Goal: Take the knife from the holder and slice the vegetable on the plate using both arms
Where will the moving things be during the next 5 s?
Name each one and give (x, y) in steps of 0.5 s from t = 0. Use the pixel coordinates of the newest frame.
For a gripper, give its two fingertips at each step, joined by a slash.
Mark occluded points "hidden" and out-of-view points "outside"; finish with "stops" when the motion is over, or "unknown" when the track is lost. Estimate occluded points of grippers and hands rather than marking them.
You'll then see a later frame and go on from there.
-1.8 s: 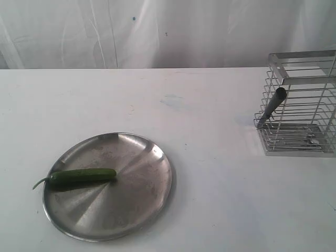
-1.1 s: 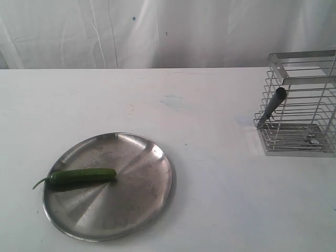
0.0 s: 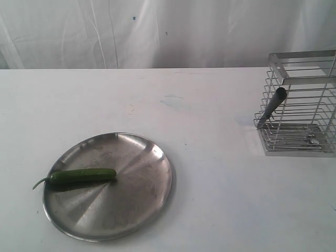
black knife: (271, 107) (271, 107) (271, 107) (271, 107) (271, 107) (271, 106) (271, 105) (274, 103) (287, 95) (304, 78) (295, 57)
wire knife holder: (300, 104) (300, 104) (300, 104) (300, 104) (300, 104) (300, 104) (299, 103) (295, 101) (297, 99) (300, 98) (300, 97)
right gripper: outside outside (290, 173)/(286, 161) (272, 126)/(276, 118) (257, 100)/(287, 98) (262, 100)/(286, 100) (267, 101)/(285, 102) (273, 98)/(288, 100) (286, 88)/(300, 91) (307, 70)/(319, 72) (310, 47)/(316, 44)

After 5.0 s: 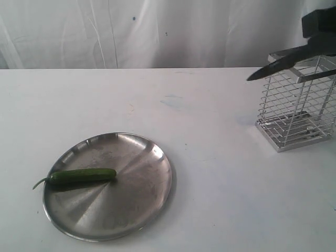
black knife: (295, 57) (181, 13) (183, 47) (185, 81) (187, 115) (147, 161) (139, 138) (144, 147) (179, 126) (203, 63) hidden
right gripper: (310, 47)/(316, 44) (228, 12)/(220, 2) (223, 49)/(217, 38) (218, 86)/(213, 73) (213, 123)/(209, 109) (171, 163)/(166, 150) (163, 139)/(160, 128) (169, 148)/(164, 137) (189, 131)/(186, 120) (205, 71)/(208, 58) outside

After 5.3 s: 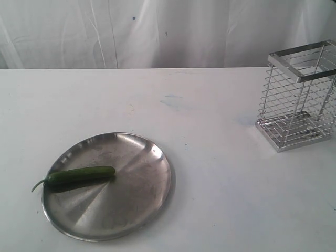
black knife: hidden hidden hidden (170, 119) (169, 140) (167, 162) (164, 174) (162, 174) (162, 176) (162, 180) (165, 181)
right gripper: outside outside outside (199, 136)/(200, 121) (195, 155)/(195, 141) (191, 174)/(191, 162) (187, 185)/(186, 173) (184, 187)/(181, 173) (185, 192)/(177, 173) (184, 195)/(181, 181) (181, 191)/(181, 183)

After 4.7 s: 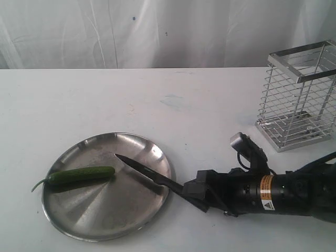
right gripper: (184, 194)/(184, 185) (179, 190)/(180, 181) (153, 134)/(151, 125) (172, 122)/(170, 114) (189, 79)/(186, 72) (187, 84)/(190, 79) (188, 97)/(194, 92) (196, 140)/(197, 132) (193, 169)/(192, 162) (176, 186)/(191, 178) (170, 192)/(193, 177)

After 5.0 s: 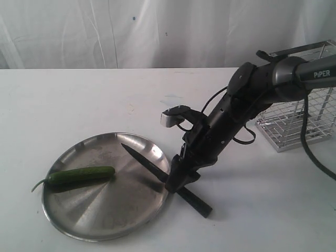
black knife: (167, 180) (167, 180) (167, 180) (167, 180) (167, 180) (164, 184) (169, 185) (176, 159) (171, 160) (201, 113) (196, 128)
right gripper: (170, 192)/(193, 177) (164, 198)/(188, 184) (165, 197)/(189, 183) (169, 199)/(192, 183) (170, 206)/(194, 186) (168, 201)/(181, 190) (175, 200)/(183, 191) (178, 175)/(189, 165) (174, 178)/(185, 168) (207, 135)/(216, 125) (206, 160)/(218, 151)

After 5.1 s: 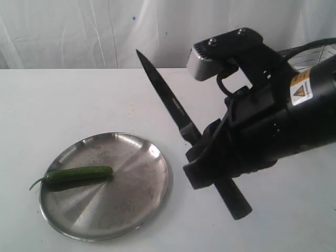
black knife: (192, 135) (177, 142) (167, 156) (167, 163) (165, 152) (165, 151) (166, 155) (166, 156) (167, 156) (169, 159) (173, 164)
green cucumber: (77, 175) (77, 175) (77, 175) (77, 175) (77, 175) (77, 175) (77, 175) (85, 172) (92, 174) (95, 178) (97, 182)
right gripper: (204, 169)/(216, 160) (187, 173)/(199, 164) (174, 182)/(185, 174) (174, 188)/(185, 180) (172, 178)/(183, 171) (172, 178)/(183, 170) (173, 181)/(184, 173) (173, 182)/(185, 174) (173, 182)/(185, 175) (175, 184)/(186, 177) (177, 187)/(189, 180)
left gripper: outside outside outside (33, 183)/(40, 154) (48, 178)/(67, 164) (57, 185)/(70, 167) (68, 188)/(74, 168) (76, 189)/(86, 172) (83, 190)/(96, 177) (86, 187)/(99, 177) (87, 181)/(100, 173)

